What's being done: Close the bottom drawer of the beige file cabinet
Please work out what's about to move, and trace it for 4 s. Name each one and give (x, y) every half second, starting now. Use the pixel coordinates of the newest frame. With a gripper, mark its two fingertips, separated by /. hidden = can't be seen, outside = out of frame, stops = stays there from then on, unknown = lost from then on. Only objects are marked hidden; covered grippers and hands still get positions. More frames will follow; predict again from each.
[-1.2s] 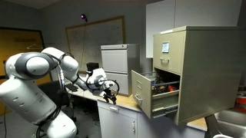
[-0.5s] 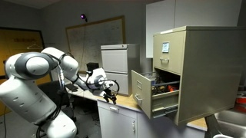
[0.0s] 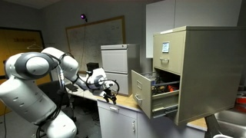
beige file cabinet drawer: (158, 93) (158, 93) (158, 93) (158, 93) (158, 93) (158, 93) (159, 93) (165, 91) (171, 90)
black robot gripper: (108, 102)/(115, 104) (108, 102)/(115, 104) (110, 100)/(115, 100) (111, 97)/(116, 97) (113, 95)/(117, 93) (120, 92)/(121, 91) (128, 89)/(126, 87) (137, 84)/(135, 83) (146, 79)/(144, 78)

